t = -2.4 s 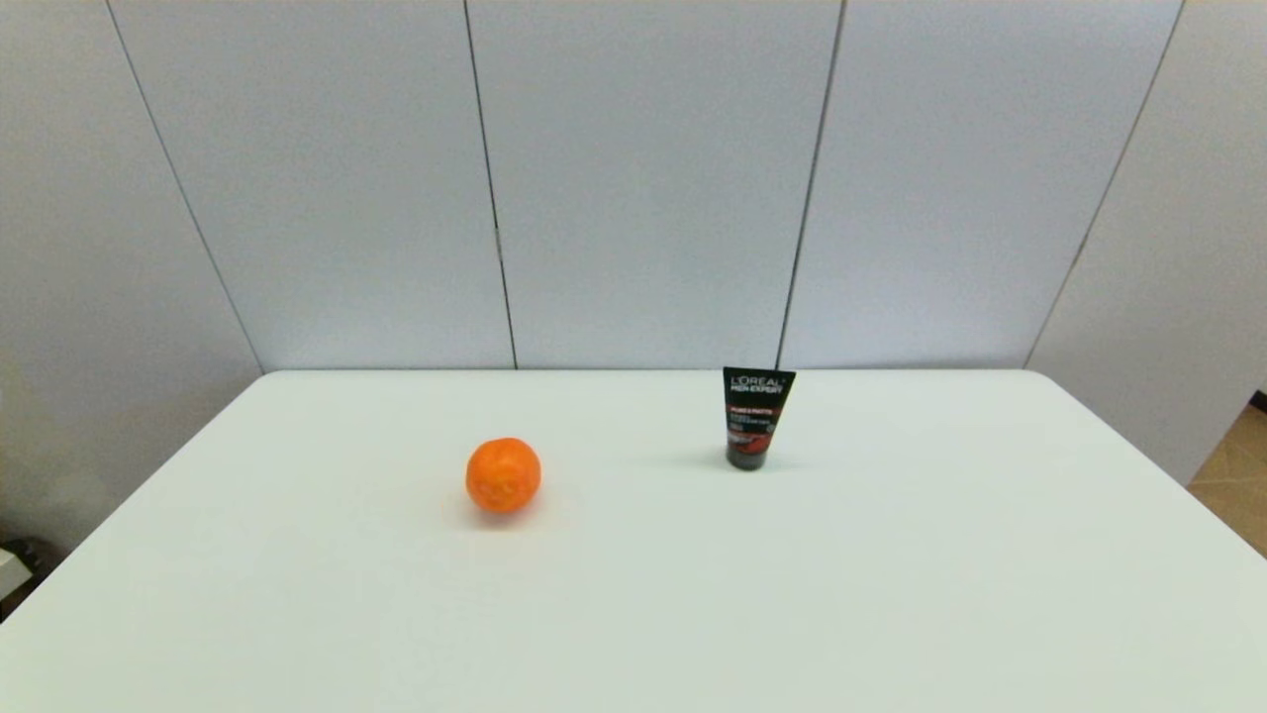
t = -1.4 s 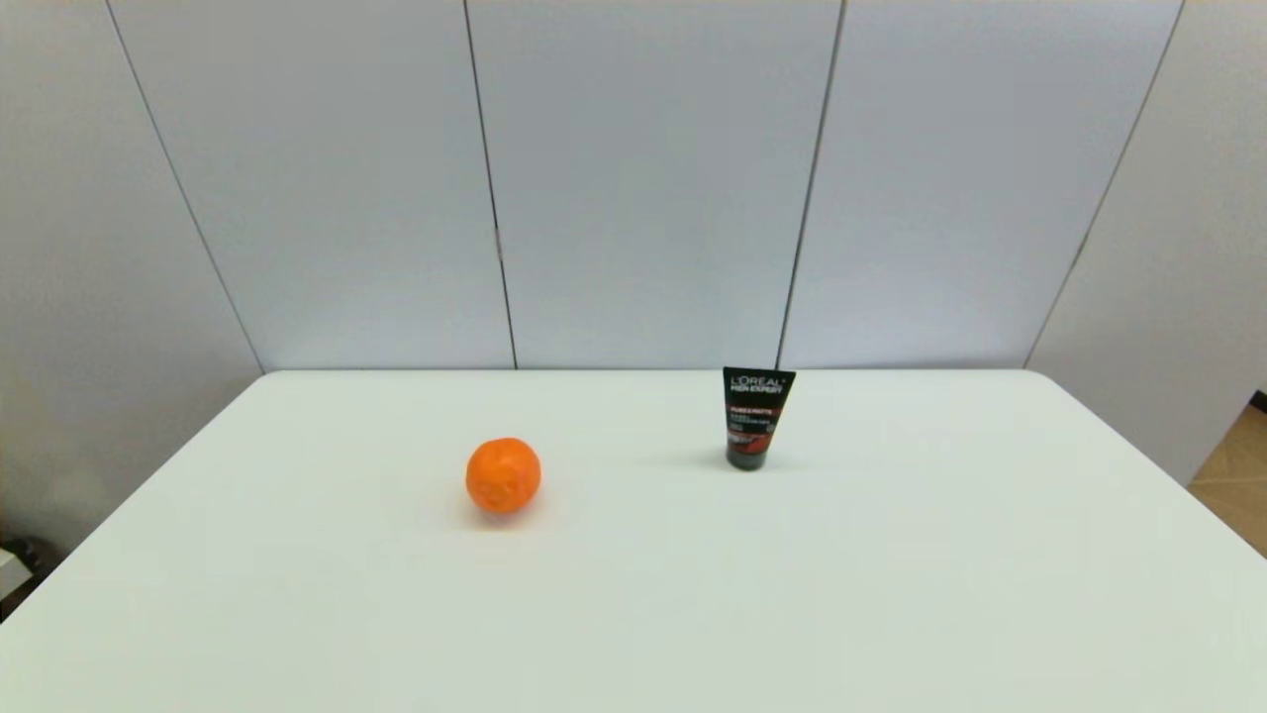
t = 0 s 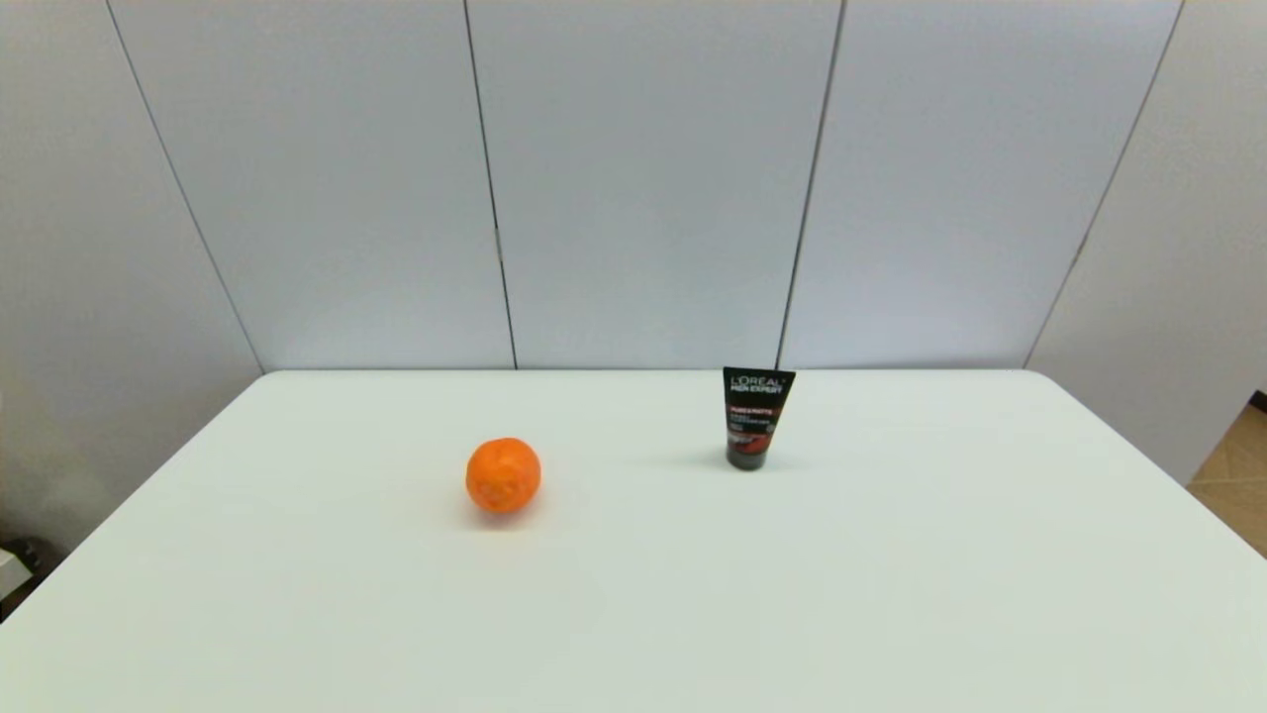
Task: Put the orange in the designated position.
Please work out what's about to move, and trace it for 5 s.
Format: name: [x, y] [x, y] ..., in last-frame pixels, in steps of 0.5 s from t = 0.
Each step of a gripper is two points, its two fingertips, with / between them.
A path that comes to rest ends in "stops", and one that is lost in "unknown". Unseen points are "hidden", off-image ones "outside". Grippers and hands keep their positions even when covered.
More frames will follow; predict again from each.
robot's right gripper: outside outside outside [1168, 303]/outside [988, 276]/[1099, 238] [844, 285]/[934, 244] [740, 300]/[822, 253] [666, 315]/[747, 262] [611, 337]/[694, 275] [551, 370]/[641, 294] [482, 426]/[579, 331]

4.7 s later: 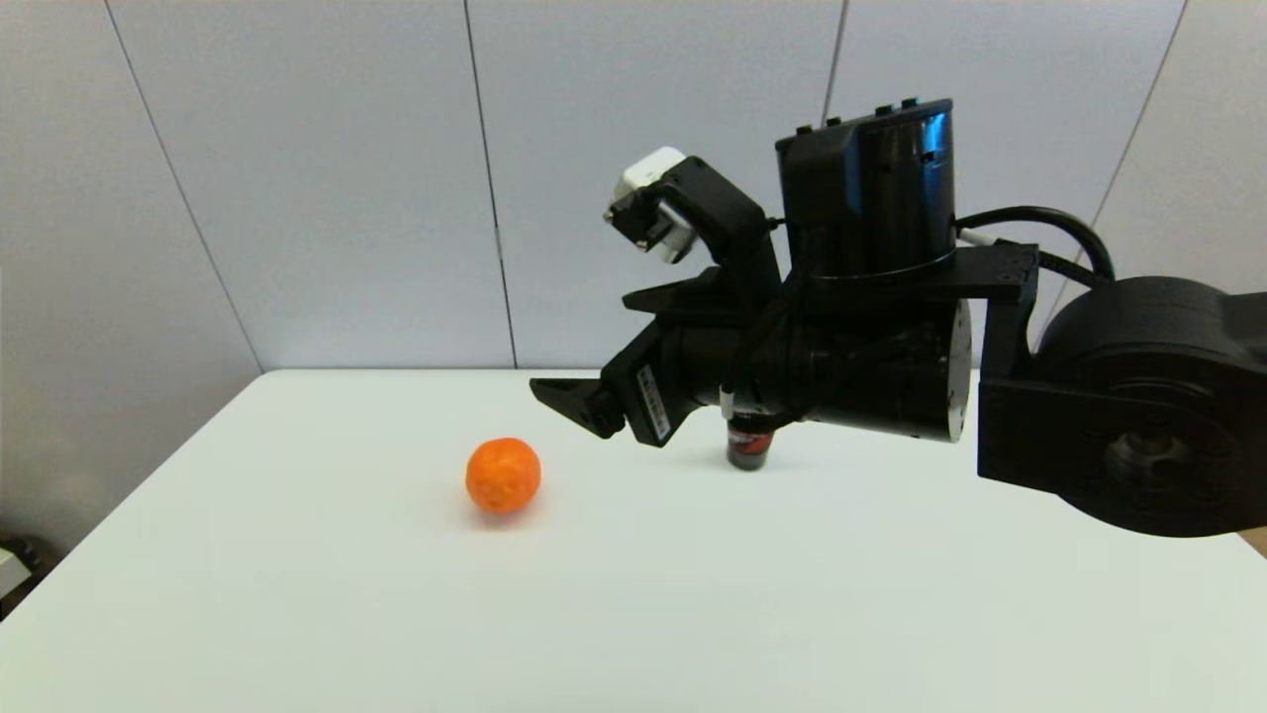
robot's right gripper: [527, 390]/[619, 307] [475, 438]/[571, 341] [512, 433]/[597, 349] [518, 423]/[599, 348] [478, 427]/[558, 354] [463, 454]/[539, 381] [464, 476]/[537, 403] [463, 481]/[535, 410] [452, 475]/[525, 409] [449, 484]/[520, 419] [449, 492]/[520, 430]

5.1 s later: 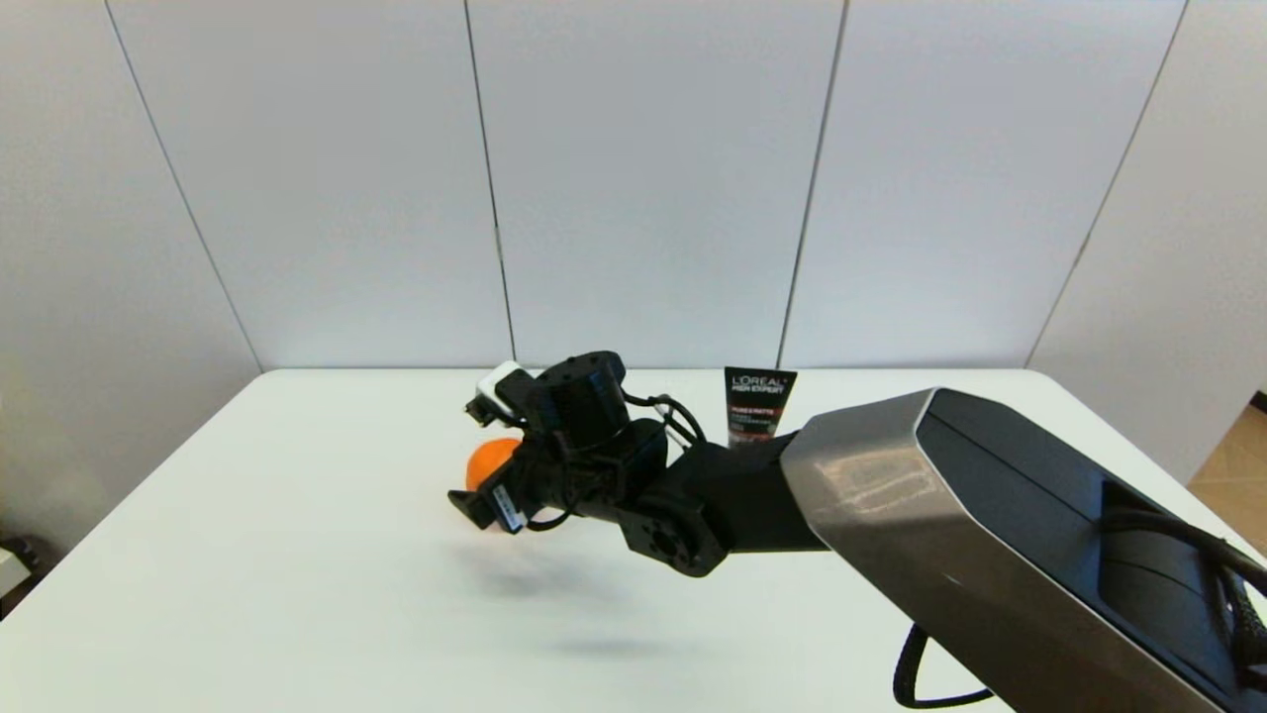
orange: [503, 475] [503, 475] [503, 475] [503, 475] [503, 475] [501, 476] [492, 483] [495, 456] [508, 407] [557, 360] [627, 321]
robot's right gripper: [450, 495]/[520, 433] [449, 499]/[519, 438] [451, 507]/[520, 448] [448, 506]/[517, 449] [449, 506]/[517, 449] [449, 506]/[516, 450] [453, 507]/[500, 465] [456, 480]/[503, 440] [468, 431]/[517, 393] [515, 379]/[563, 345] [590, 332]/[638, 303]

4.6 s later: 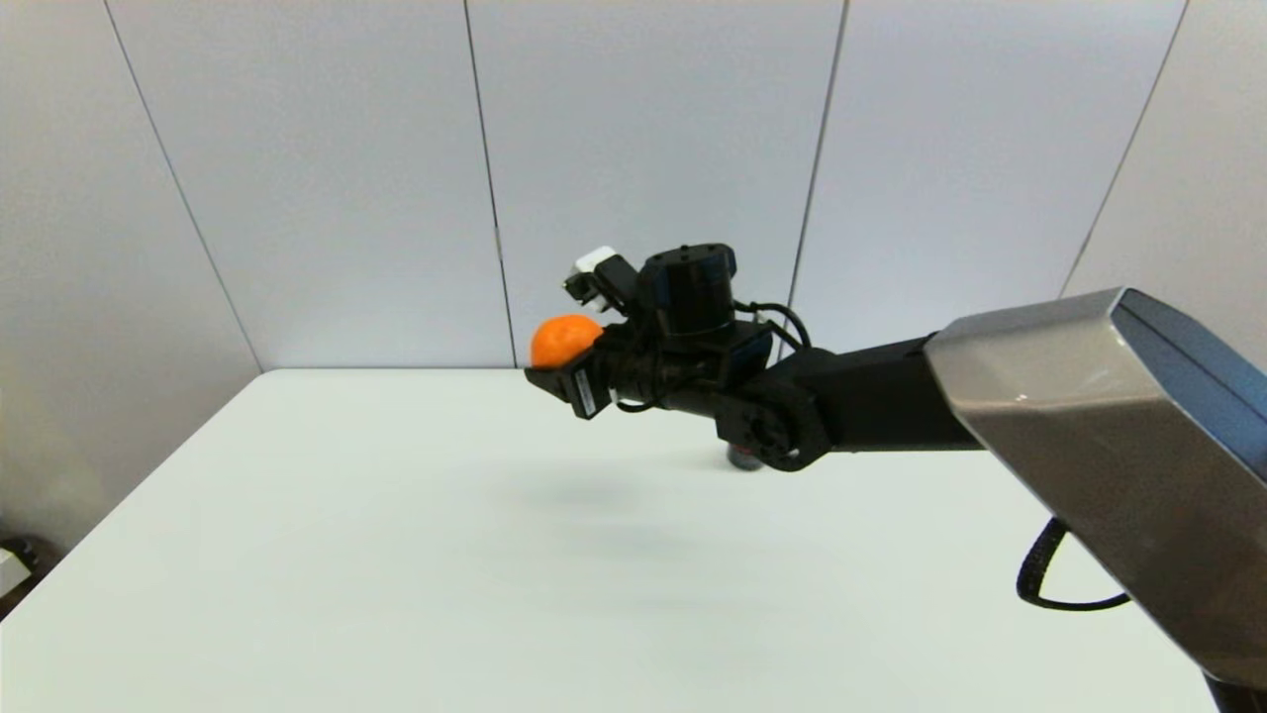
orange: [568, 351] [641, 313] [713, 283] [771, 298] [830, 313] [874, 334] [887, 369] [900, 404] [897, 427] [879, 439] [861, 447]
robot's right gripper: [527, 371]/[576, 337] [606, 324]/[655, 294] [670, 300]/[720, 274] [740, 307]/[790, 285] [800, 326]/[851, 306] [835, 341]/[887, 322] [865, 367]/[918, 350] [872, 407]/[924, 390] [849, 448]/[898, 429] [840, 466]/[888, 447] [825, 462]/[872, 442]

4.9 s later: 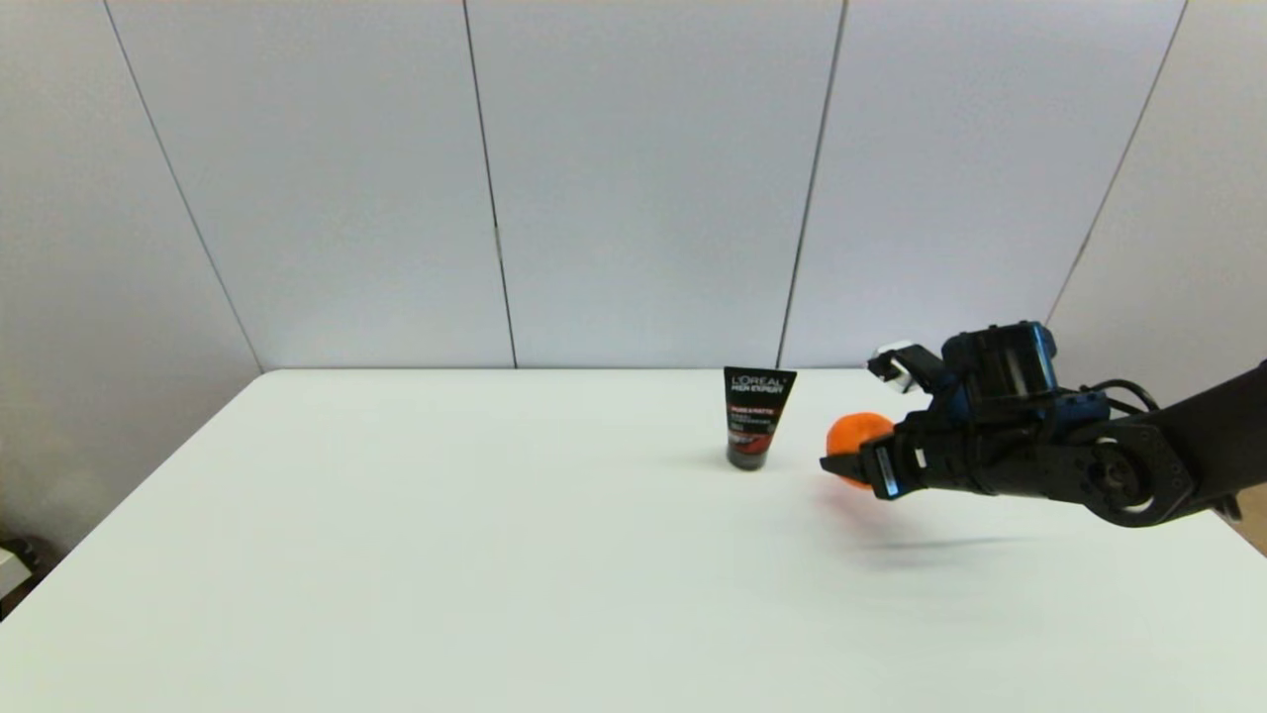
orange: [863, 450] [847, 433] [836, 426] [837, 440] [838, 452] stops
robot's right gripper: [828, 465]/[874, 446] [810, 441]/[855, 422] [804, 442]/[849, 424] [792, 447]/[840, 426] [791, 444]/[846, 421] [804, 412]/[864, 387] [851, 361]/[921, 337] [918, 333]/[1000, 308] [1002, 334]/[1099, 306] [1087, 365]/[1199, 329] [1177, 412]/outside

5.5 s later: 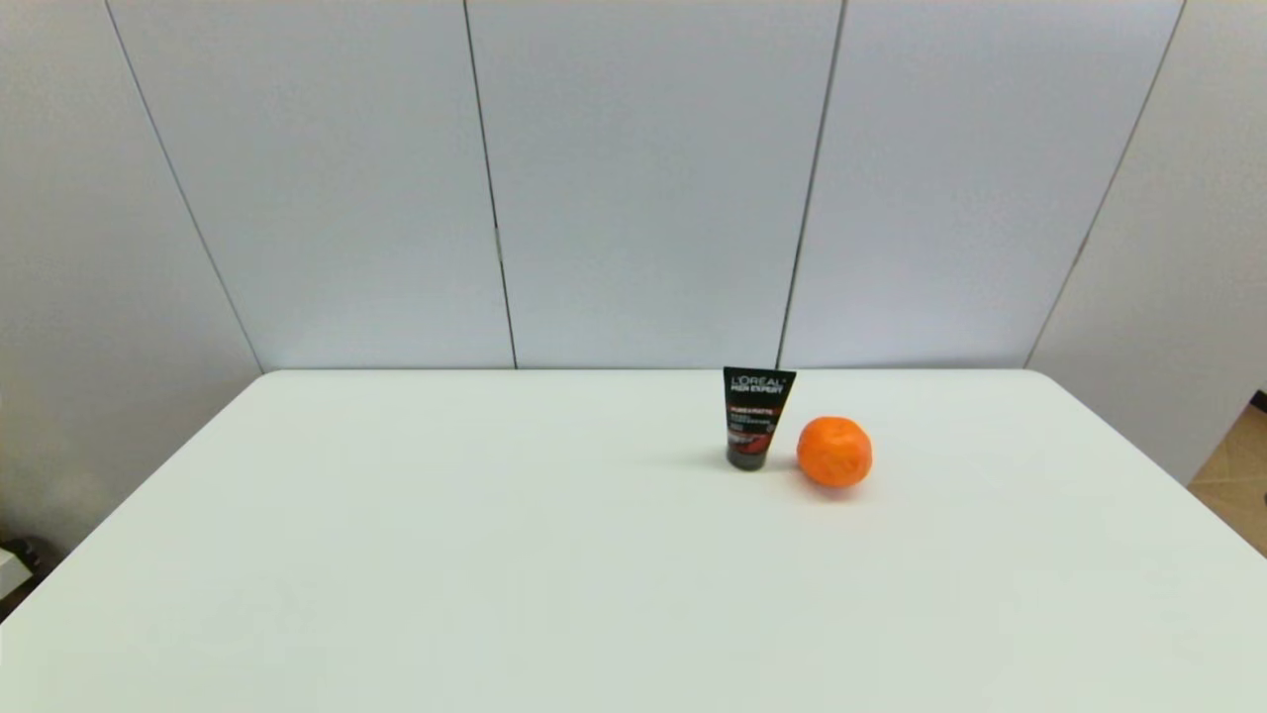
robot's right gripper: [1265, 490]/outside outside outside outside outside outside outside outside outside stops

